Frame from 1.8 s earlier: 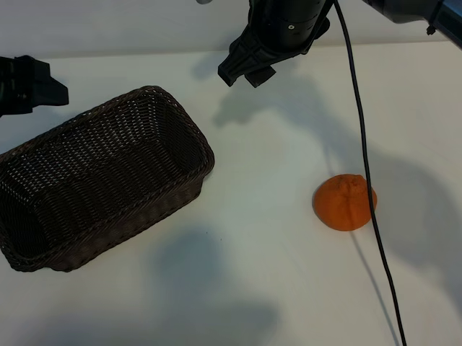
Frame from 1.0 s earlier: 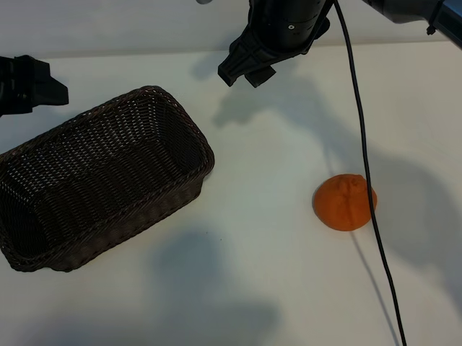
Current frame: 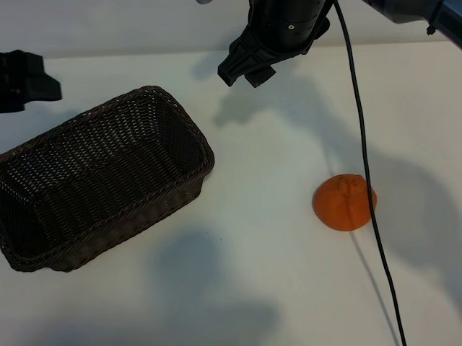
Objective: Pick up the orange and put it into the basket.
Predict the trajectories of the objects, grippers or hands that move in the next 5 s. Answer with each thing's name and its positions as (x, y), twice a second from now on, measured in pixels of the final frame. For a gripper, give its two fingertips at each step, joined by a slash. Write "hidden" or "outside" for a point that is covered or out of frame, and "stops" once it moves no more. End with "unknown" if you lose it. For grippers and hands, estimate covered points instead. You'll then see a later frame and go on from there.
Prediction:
dark brown wicker basket: (100, 178) (100, 178) (100, 178) (100, 178) (100, 178) (101, 179) (102, 181) (106, 184) (124, 192) (143, 201) (149, 204)
robot's left gripper: (22, 101)/(56, 92) outside outside outside outside/(17, 210) outside/(33, 211) (14, 235)/(37, 219) (17, 232)/(40, 217) (41, 211)/(60, 200) (55, 203)/(74, 193) (63, 197)/(80, 188)

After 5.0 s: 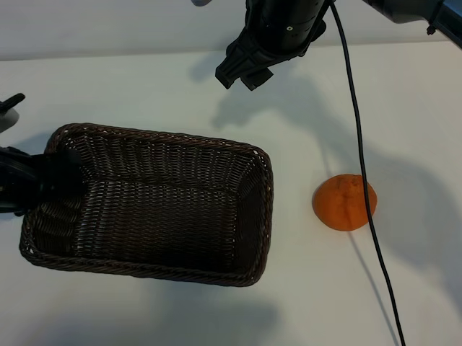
dark brown wicker basket: (149, 204) (125, 180) (124, 180) (129, 166) (141, 157) (151, 151) (156, 151) (165, 157) (170, 162) stops
robot's left gripper: (63, 197)/(80, 188) (41, 181)/(54, 170) (40, 180)/(53, 169) (46, 171)/(60, 160) (57, 171)/(70, 159) (77, 155)/(90, 144) (81, 164)/(93, 152) (89, 164)/(101, 153) (84, 156)/(105, 135) (48, 157)/(76, 142) (22, 121)/(52, 106)
robot's right gripper: (249, 82)/(280, 57) (249, 82)/(280, 57) (244, 85)/(275, 61) (244, 85)/(275, 61) (243, 85)/(275, 61) (243, 85)/(275, 61) (243, 85)/(274, 62) (243, 85)/(274, 62) (243, 85)/(274, 62) (242, 86)/(273, 62) (240, 87)/(270, 65)

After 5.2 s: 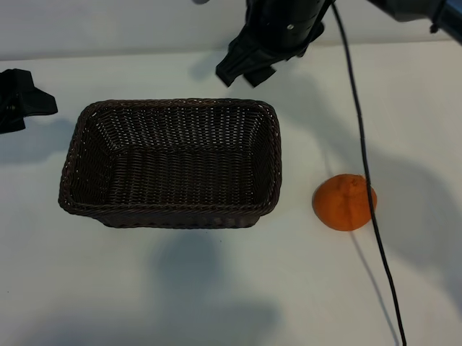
orange: (344, 203) (344, 203) (344, 203) (344, 203) (344, 203) (344, 203) (344, 203) (344, 203) (347, 199) (349, 194) (337, 164)
robot's left gripper: (23, 121)/(52, 107) (23, 121)/(53, 107) (23, 121)/(53, 107) (23, 122)/(53, 107) outside/(17, 79) outside/(18, 83) outside/(21, 84) outside/(22, 85) stops
robot's right gripper: (252, 77)/(281, 54) (328, 22)/(365, 2) (355, 110)/(386, 89) (355, 162)/(383, 143) (354, 174)/(381, 154) (339, 170)/(366, 152) (332, 186)/(360, 172) (337, 192)/(364, 178) (350, 197)/(355, 195) (353, 193)/(358, 191) (367, 161)/(372, 158)

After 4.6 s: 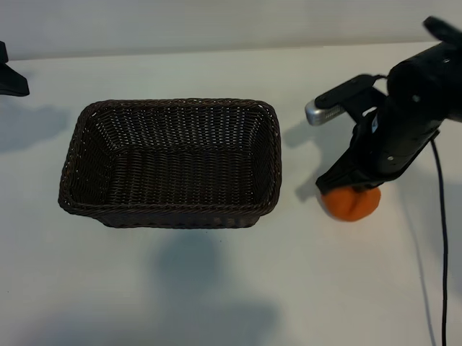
orange: (350, 193) (332, 153) (309, 124) (243, 151) (185, 172) (178, 170) (182, 174) (188, 181) (192, 184) stops
robot's right gripper: (356, 185)/(362, 183) (364, 142)/(369, 139) (318, 115)/(324, 112) (239, 145)/(243, 142) (188, 168)/(192, 164) (182, 159)/(186, 155) (184, 169)/(189, 164) (175, 187)/(201, 159) (191, 151)/(220, 127) (221, 106)/(253, 83) (245, 64)/(280, 42)

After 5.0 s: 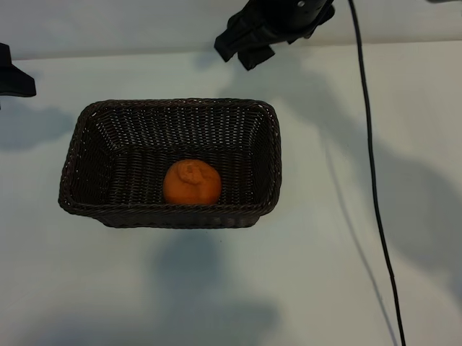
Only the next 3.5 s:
robot's left gripper: outside/(30, 88) outside/(30, 88) (0, 98)/(33, 85) (21, 93)/(51, 79) (58, 99)/(87, 88) (58, 99)/(87, 87) (57, 93)/(87, 81) (58, 93)/(87, 81)
robot's right gripper: (246, 62)/(281, 40) (256, 52)/(292, 31) (249, 66)/(283, 47) (237, 78)/(271, 61) (234, 80)/(268, 62) (234, 90)/(266, 73) stops

